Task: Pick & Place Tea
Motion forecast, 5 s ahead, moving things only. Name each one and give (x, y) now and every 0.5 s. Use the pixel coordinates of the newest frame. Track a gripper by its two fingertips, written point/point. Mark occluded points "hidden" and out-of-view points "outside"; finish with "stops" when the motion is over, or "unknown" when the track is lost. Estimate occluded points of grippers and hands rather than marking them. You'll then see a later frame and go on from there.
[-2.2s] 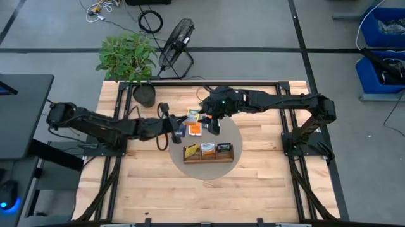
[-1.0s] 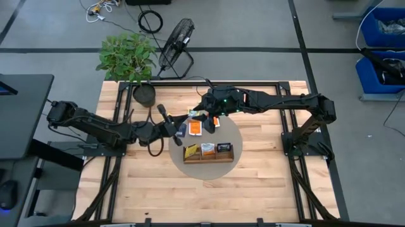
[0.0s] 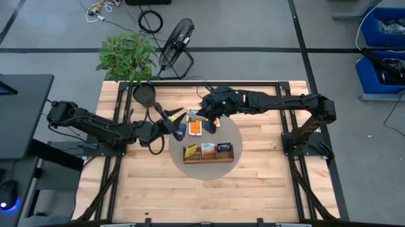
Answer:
orange and white tea bag: (197, 117) (204, 129) (208, 142) (206, 149) stops
robot's right gripper: (196, 115)/(196, 115) (208, 124)/(208, 124) (212, 140)/(212, 140) (207, 148)/(207, 148) stops

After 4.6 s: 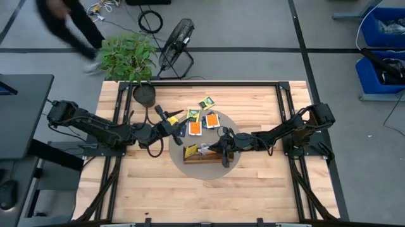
robot's right gripper: (208, 149)/(208, 148) (209, 148)/(209, 148) (211, 149)/(211, 149) (211, 150)/(211, 149) (210, 150)/(211, 145) (216, 124)/(218, 119) (224, 128)/(221, 119) (223, 130)/(217, 124) (221, 128)/(215, 123) (219, 128)/(214, 123) (217, 125)/(216, 123)

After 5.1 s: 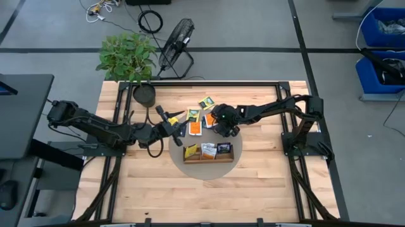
orange and white tea bag: (211, 120) (208, 118) (206, 117) (207, 131) (208, 146) (208, 148) stops
robot's right gripper: (217, 124)/(216, 123) (212, 117)/(212, 117) (208, 113)/(208, 113) (211, 136)/(211, 136) (213, 146)/(213, 146) (213, 148)/(213, 148) (213, 151)/(213, 151) (213, 148)/(213, 146) (212, 148)/(213, 141) (213, 111)/(216, 106) (209, 102)/(216, 97)

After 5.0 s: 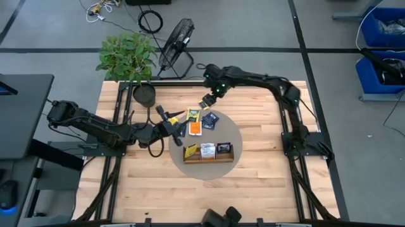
robot's left gripper: (185, 112)/(190, 120) (186, 115)/(190, 124) (187, 117)/(191, 125) (187, 117)/(191, 125) (187, 117)/(191, 125) (187, 118)/(189, 124) (180, 120)/(180, 127) (175, 120)/(173, 127) (175, 116)/(173, 123) (175, 118)/(173, 126) (174, 120)/(174, 123)
robot's right gripper: (209, 102)/(216, 97) (208, 103)/(215, 99) (209, 103)/(217, 100) (213, 104)/(219, 102) (212, 100)/(215, 97) (213, 105)/(215, 99) (214, 111)/(216, 105) (211, 124)/(213, 118) (211, 128)/(212, 122) stops

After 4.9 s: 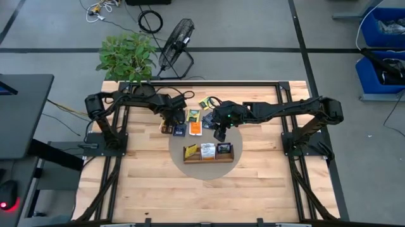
yellow tea bag: (172, 120) (172, 119) (172, 119) (178, 125) (182, 126) (186, 126) (188, 126) (188, 127) (187, 131) (185, 134) (185, 135)
robot's left gripper: (174, 120)/(174, 123) (171, 118)/(171, 119) (175, 116)/(175, 116) (183, 123)/(183, 123) (188, 126)/(188, 126) (192, 121)/(192, 121) (193, 121)/(193, 122) (193, 122)/(193, 122) (192, 126)/(192, 126) (190, 131)/(190, 131) (190, 131)/(190, 132)
robot's right gripper: (209, 127)/(211, 122) (209, 127)/(210, 121) (208, 127)/(209, 121) (204, 130)/(203, 123) (196, 131)/(194, 126) (194, 131)/(192, 127) (195, 133)/(192, 128) (193, 133)/(191, 129) (193, 129)/(191, 126) stops

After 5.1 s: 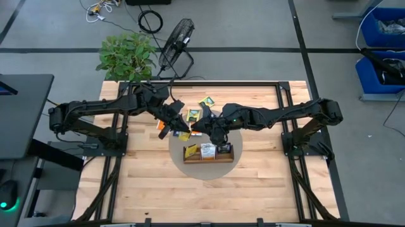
yellow tea bag: (185, 136) (184, 136) (184, 136) (188, 135) (194, 127) (200, 126) (200, 119) (199, 120) (199, 122) (199, 123) (198, 130)
robot's left gripper: (190, 131)/(190, 131) (190, 132)/(190, 132) (190, 132)/(190, 132) (191, 129)/(190, 130) (190, 128)/(189, 131) (192, 116)/(192, 126) (196, 114)/(197, 125) (200, 114)/(201, 126) (202, 115)/(203, 122) (203, 120)/(203, 121) (201, 126)/(201, 126)
robot's right gripper: (193, 130)/(191, 127) (190, 130)/(188, 128) (190, 130)/(189, 129) (192, 128)/(192, 128) (201, 122)/(201, 122) (209, 121)/(209, 121) (207, 119)/(207, 119) (207, 118)/(207, 118) (208, 118)/(208, 118) stops

